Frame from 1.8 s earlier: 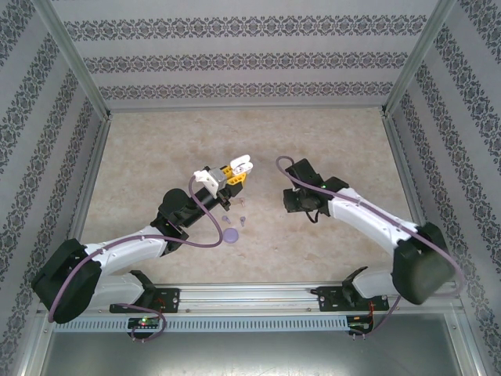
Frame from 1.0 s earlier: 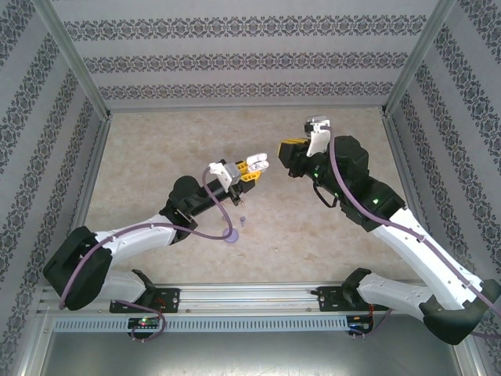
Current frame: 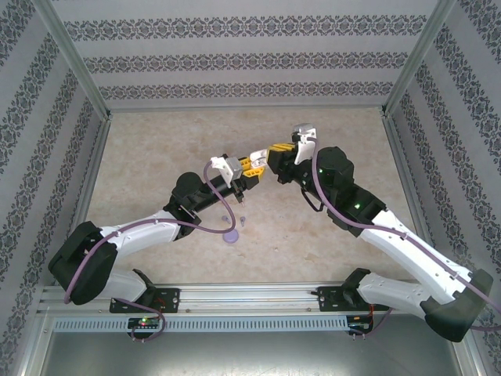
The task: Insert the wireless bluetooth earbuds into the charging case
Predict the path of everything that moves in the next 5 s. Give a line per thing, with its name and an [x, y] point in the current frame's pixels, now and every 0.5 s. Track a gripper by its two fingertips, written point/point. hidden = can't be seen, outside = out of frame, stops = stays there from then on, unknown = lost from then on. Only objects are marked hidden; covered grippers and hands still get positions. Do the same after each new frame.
white charging case: [261, 160] [261, 160] [261, 159] [261, 159] [261, 159] [261, 158] [261, 161] [262, 164] [266, 168] [276, 165] [289, 170]
robot's left gripper: [260, 163]/[263, 167] [260, 162]/[263, 166] [260, 162]/[263, 166] [260, 163]/[263, 167] [260, 163]/[263, 167] [260, 162]/[263, 166] [260, 162]/[263, 166] [261, 167]/[264, 171] [263, 172]/[265, 177] [267, 168]/[270, 172] [291, 166]/[294, 167]
robot's right gripper: [269, 149]/[273, 148] [266, 151]/[271, 149] [265, 154]/[269, 153] [263, 159]/[268, 156] [260, 160]/[270, 155] [261, 167]/[275, 160] [265, 157]/[283, 151] [272, 129]/[273, 129] [258, 155]/[259, 155] [311, 169]/[313, 169] [318, 184]/[328, 189]

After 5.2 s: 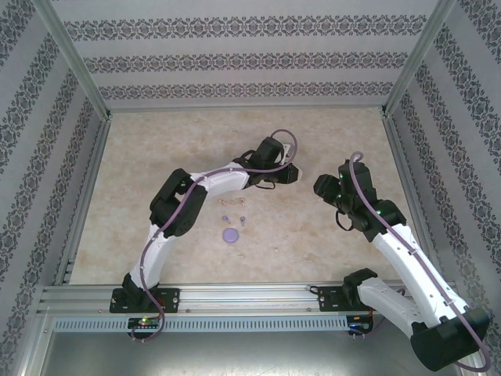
robot's left gripper: [293, 175]/[296, 175] [288, 180]/[296, 179] [274, 178]/[287, 179] [225, 151]/[242, 152] [184, 158]/[204, 154] [158, 165]/[183, 154] [148, 168]/[171, 153] [146, 167]/[169, 152] [146, 168]/[169, 153] [147, 168]/[170, 153] [169, 164]/[189, 153]
robot's right gripper: [320, 183]/[332, 189] [318, 181]/[333, 189] [316, 176]/[333, 184] [285, 186]/[304, 190] [244, 207]/[263, 205] [223, 233]/[241, 225] [221, 235]/[239, 227] [221, 237]/[238, 229] [222, 238]/[236, 231] [223, 239]/[235, 234] [231, 203]/[243, 201]

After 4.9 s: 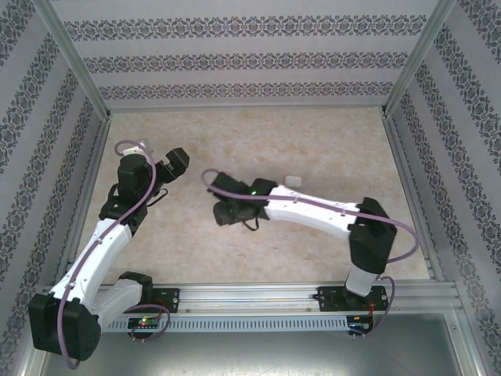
round purple charging case: hidden [258, 174] [255, 168] hidden hidden hidden hidden [244, 164] [252, 167] stops
robot's left gripper: [163, 165]/[183, 153] [199, 174]/[216, 169] [225, 178]/[238, 178] [234, 174]/[243, 174] [236, 171]/[244, 171] [238, 170]/[244, 170] [241, 169]/[242, 169] [243, 166]/[245, 166] [255, 163]/[256, 164] [256, 171]/[257, 172] [255, 169]/[256, 170]
robot's right gripper: [222, 216]/[235, 212] [255, 172]/[266, 176] [254, 161]/[262, 170] [245, 164]/[252, 174] [241, 163]/[248, 173] [239, 163]/[246, 172] [239, 161]/[246, 172] [264, 149]/[275, 163] [271, 178]/[286, 176] [261, 168]/[275, 166] [263, 170]/[275, 168]

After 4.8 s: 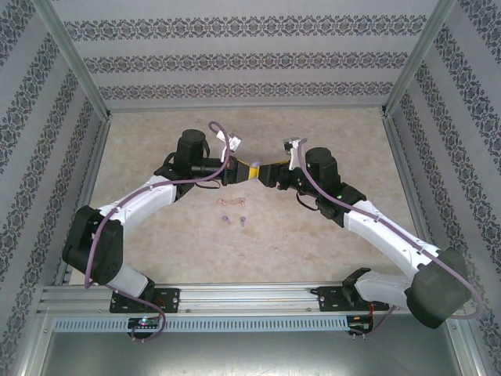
round purple charging case: [256, 168] [256, 167] [256, 165] [257, 163] [256, 162] [255, 161] [256, 160] [260, 159] [262, 157] [260, 162] [257, 162]
robot's left gripper: [256, 171]/[257, 172] [254, 166]/[255, 167] [255, 167]/[256, 169] [256, 165]/[256, 166] [256, 166]/[256, 167] [255, 163]/[256, 164] [254, 162]/[257, 165] [239, 159]/[249, 167] [240, 160]/[250, 171] [247, 165]/[254, 174] [252, 167]/[256, 174]
robot's right gripper: [258, 168]/[271, 166] [271, 177]/[283, 177] [265, 172]/[272, 171] [262, 169]/[268, 168] [261, 165]/[264, 165] [260, 164]/[261, 164] [261, 164]/[261, 164] [266, 163]/[266, 163] [270, 157]/[270, 156] [268, 163]/[269, 163] [263, 162]/[263, 162]

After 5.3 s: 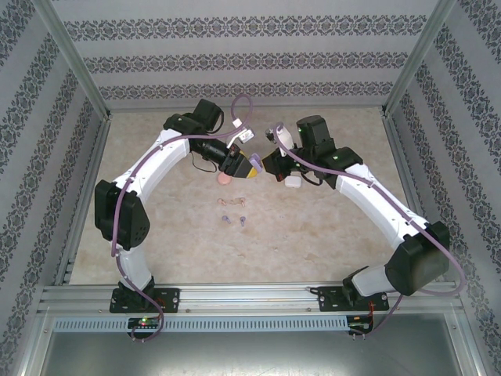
round purple charging case: [255, 162] [254, 164] [253, 164] [229, 153] [199, 144] [173, 137] [159, 133] [158, 133] [158, 133] [159, 133] [170, 136]
robot's left gripper: [252, 168]/[256, 174] [253, 170]/[255, 174] [254, 172]/[255, 174] [231, 159]/[234, 161] [205, 147]/[209, 149] [177, 137]/[182, 138] [165, 135]/[170, 135] [164, 135]/[170, 136] [164, 135]/[170, 136] [165, 135]/[171, 136] [175, 138]/[181, 139]
robot's right gripper: [261, 163]/[262, 163] [260, 165]/[260, 164] [259, 164]/[259, 164] [270, 169]/[283, 162] [242, 211]/[257, 206] [223, 218]/[235, 212] [222, 219]/[232, 213] [220, 221]/[229, 215] [223, 219]/[229, 215] [227, 218]/[230, 216] [231, 185]/[236, 183]

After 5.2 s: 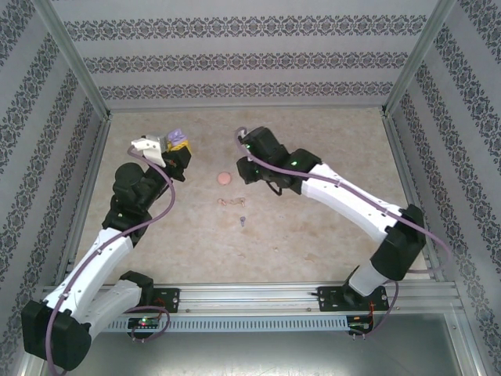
round purple charging case: [176, 138] [205, 151] [229, 159] [233, 147] stops
robot's left gripper: [182, 140]/[188, 142] [220, 162]/[224, 166] [233, 161]/[237, 166] [239, 146]/[243, 151] stops
robot's right gripper: [242, 167]/[247, 166] [254, 139]/[259, 137] [258, 143]/[263, 141] [247, 138]/[252, 136] [236, 143]/[240, 140] [233, 142]/[237, 140] [234, 141]/[237, 139] [230, 145]/[233, 143] [227, 147]/[232, 144] [221, 153]/[235, 144] [235, 141]/[253, 134]

